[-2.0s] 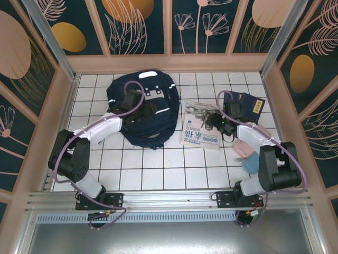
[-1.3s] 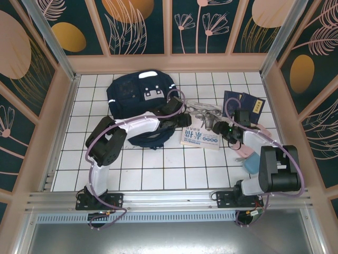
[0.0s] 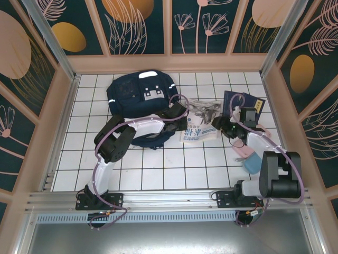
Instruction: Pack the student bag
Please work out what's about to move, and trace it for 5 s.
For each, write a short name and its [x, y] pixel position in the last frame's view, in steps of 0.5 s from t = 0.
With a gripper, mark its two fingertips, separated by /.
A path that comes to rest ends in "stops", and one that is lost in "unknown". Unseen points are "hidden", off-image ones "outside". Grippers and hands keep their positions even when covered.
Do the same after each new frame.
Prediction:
white sketching book: [201, 121] [201, 118] [201, 111] [180, 97] [150, 94] [156, 100] [161, 105] [163, 107] [165, 109] stops
left gripper: [186, 123]/[183, 126] [186, 123]/[183, 126] [185, 113]/[181, 115] [163, 96]/[159, 101] [142, 98]/[137, 107] [148, 105]/[142, 117] [154, 112]/[146, 127] [156, 114]/[149, 131] [155, 116]/[151, 131] [153, 118]/[151, 129] [155, 114]/[153, 123]
right gripper: [212, 123]/[217, 128] [210, 120]/[216, 130] [210, 117]/[213, 121] [191, 104]/[193, 107] [168, 101]/[170, 103] [172, 103]/[174, 106] [176, 106]/[179, 109] [179, 107]/[181, 110] [180, 109]/[183, 112] [181, 109]/[188, 116] [181, 111]/[188, 126]

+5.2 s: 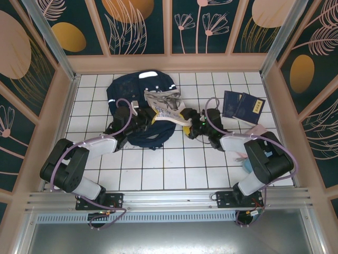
white sketching book: [167, 107] [166, 107] [164, 106] [165, 106] [179, 102] [196, 98] [207, 98] [215, 101] [211, 104] [194, 112] [175, 124]
left gripper: [156, 112]/[154, 120] [156, 111]/[154, 120] [155, 111]/[153, 119] [155, 109]/[154, 121] [161, 114]/[158, 122] [169, 119]/[164, 122] [172, 124]/[166, 124] [171, 129]/[165, 127] [169, 117]/[164, 116] [164, 100]/[162, 100] [165, 95]/[163, 95]
right gripper: [181, 114]/[185, 131] [178, 110]/[178, 128] [175, 110]/[174, 124] [176, 113]/[175, 121] [189, 109]/[189, 115] [204, 104]/[206, 108] [215, 103]/[216, 106] [221, 106]/[223, 108] [219, 109]/[221, 112] [207, 116]/[209, 119] [191, 123]/[193, 125]

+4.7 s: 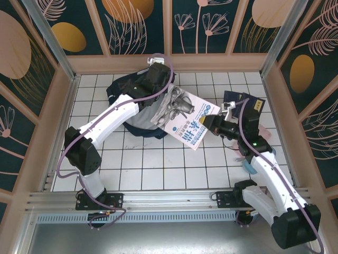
navy backpack: [143, 102] [144, 102] [145, 103] [147, 102] [149, 103] [147, 101] [145, 99] [148, 102] [148, 105] [148, 108] [149, 110]
white sketching book: [185, 117] [173, 120] [168, 111] [162, 100] [154, 97] hidden hidden [148, 102] [149, 103] hidden hidden
left gripper: [162, 94]/[160, 94] [165, 96]/[163, 96] [164, 100]/[162, 100] [166, 101]/[164, 101] [166, 101]/[164, 101] [166, 100]/[164, 100] [165, 99]/[163, 99] [167, 96]/[165, 96] [167, 97]/[165, 97] [167, 104]/[165, 105] [171, 110]/[166, 113]
right gripper: [201, 120]/[202, 122] [189, 119]/[191, 121] [185, 109]/[187, 112] [180, 101]/[182, 103] [170, 97]/[172, 100] [164, 97]/[166, 100] [160, 97]/[161, 101] [166, 96]/[167, 107] [173, 104]/[175, 113] [198, 108]/[202, 113] [214, 102]/[219, 105]

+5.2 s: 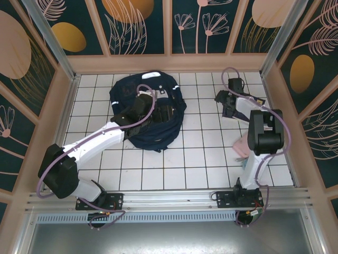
navy notebook with yellow label: [234, 105] [220, 114] [205, 122] [205, 122] [207, 123] [202, 133] [202, 136] [202, 136] [202, 135] [203, 135] [204, 133]
navy notebook with yellow label: [249, 109] [239, 113] [228, 116] stops
left gripper: [172, 112]/[167, 115] [175, 111]/[169, 115] [177, 111]/[172, 114] [180, 112]/[174, 115] [181, 112]/[175, 115] [185, 116]/[180, 119] [194, 124]/[189, 126] [196, 127]/[190, 130] [196, 130]/[190, 132] [197, 129]/[191, 132] [199, 127]/[195, 130]
right gripper: [216, 98]/[221, 102] [203, 108]/[208, 111] [190, 119]/[195, 121] [200, 112]/[205, 115] [204, 115]/[209, 119] [196, 133]/[201, 136] [204, 133]/[209, 136] [209, 134]/[213, 136] stops

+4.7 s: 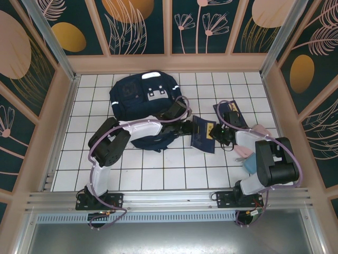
navy notebook with yellow label: [203, 134] [205, 133] [202, 133] [193, 117] [174, 93] [173, 87] [171, 85] [175, 89] [196, 93] [210, 108] [213, 112]
left gripper: [198, 128]/[192, 131] [201, 126]/[197, 130] [198, 128]/[195, 130] [190, 115]/[188, 117] [171, 96]/[170, 98] [169, 90]/[168, 92] [168, 87]/[167, 89] [169, 89]/[168, 96] [168, 101]/[164, 108] [175, 120]/[169, 121] [174, 128]/[168, 126]
right gripper: [210, 133]/[214, 135] [208, 132]/[212, 135] [207, 132]/[211, 135] [204, 123]/[209, 128] [192, 109]/[200, 125] [185, 98]/[188, 114] [181, 94]/[180, 108] [182, 97]/[182, 104] [198, 102]/[199, 105] [210, 115]/[211, 117] [213, 119]/[214, 121]

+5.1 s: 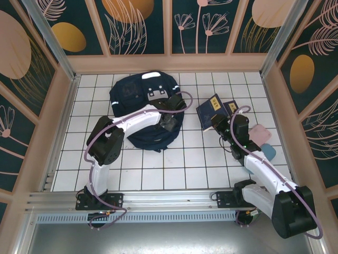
navy notebook with yellow label: [213, 112] [213, 112] [203, 116] [194, 120] [177, 124] [161, 112] hidden hidden hidden hidden hidden
left gripper: [174, 129]/[167, 126] [171, 128]/[168, 127] [171, 119]/[169, 118] [171, 110]/[169, 110] [171, 108]/[169, 108] [170, 108]/[168, 108] [170, 108]/[168, 107] [169, 107]/[167, 107] stops
right gripper: [213, 119]/[214, 122] [213, 119]/[214, 122] [206, 121]/[208, 124] [200, 124]/[201, 126] [185, 125]/[186, 127] [168, 113]/[170, 115] [159, 108]/[161, 110] [159, 107]/[160, 112] [160, 107]/[160, 114] [161, 106]/[160, 116] [162, 107]/[161, 117]

